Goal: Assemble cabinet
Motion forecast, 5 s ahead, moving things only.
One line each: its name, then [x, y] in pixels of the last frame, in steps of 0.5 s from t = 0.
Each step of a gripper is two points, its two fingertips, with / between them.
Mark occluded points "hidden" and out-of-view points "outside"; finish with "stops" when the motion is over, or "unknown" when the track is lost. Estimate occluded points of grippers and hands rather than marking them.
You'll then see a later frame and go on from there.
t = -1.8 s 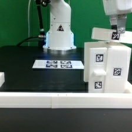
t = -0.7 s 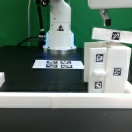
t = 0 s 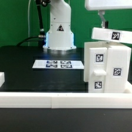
gripper: [108, 28]/outside [112, 29]/[128, 26] [116, 33]/[119, 30] [114, 37]/[113, 34] [113, 37]/[114, 34] [107, 37]/[118, 35] [104, 36]/[124, 36] [105, 36]/[126, 36] [107, 36]/[124, 37] [114, 36]/[121, 37] [117, 37]/[120, 38]

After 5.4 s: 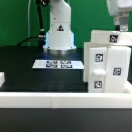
gripper: [119, 31]/[124, 31] [116, 32]/[129, 32] [111, 30]/outside [108, 30]/outside [110, 31]/outside [113, 32]/[124, 29] [115, 37]/[114, 33] [113, 38]/[113, 35] [111, 38]/[114, 35] [106, 38]/[118, 36] [104, 38]/[123, 37]

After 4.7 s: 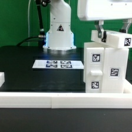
white cabinet top block: [113, 39] [113, 39] [112, 40] [114, 39] [116, 39] [112, 40] stops
white cabinet body with doors: [105, 68] [106, 68] [107, 68] [109, 69] [109, 68] [107, 69] stops
gripper: [105, 38]/[121, 36] [103, 37]/[124, 37] [105, 37]/[124, 38] [109, 38]/[123, 38] [115, 37]/[121, 38] [119, 37]/[118, 38] [120, 32]/[121, 32] [119, 30]/[124, 30] [114, 28]/outside [110, 29]/outside [109, 29]/outside

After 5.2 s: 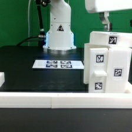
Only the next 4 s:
white cabinet top block: [112, 40] [112, 40] [112, 40] [112, 40] [112, 40] [113, 40] [111, 40] [105, 40] [103, 40]
white cabinet body with doors: [107, 69] [107, 69] [107, 69] [106, 69] [105, 69] [104, 69] [102, 69] [98, 68] [96, 68]
gripper: [111, 30]/[131, 27] [113, 34]/[121, 31] [113, 39]/[112, 35] [110, 41]/[110, 38] [106, 41]/[112, 38] [101, 40]/[117, 39] [101, 40]/[122, 40] [98, 40]/[117, 41] [94, 40]/[121, 41]

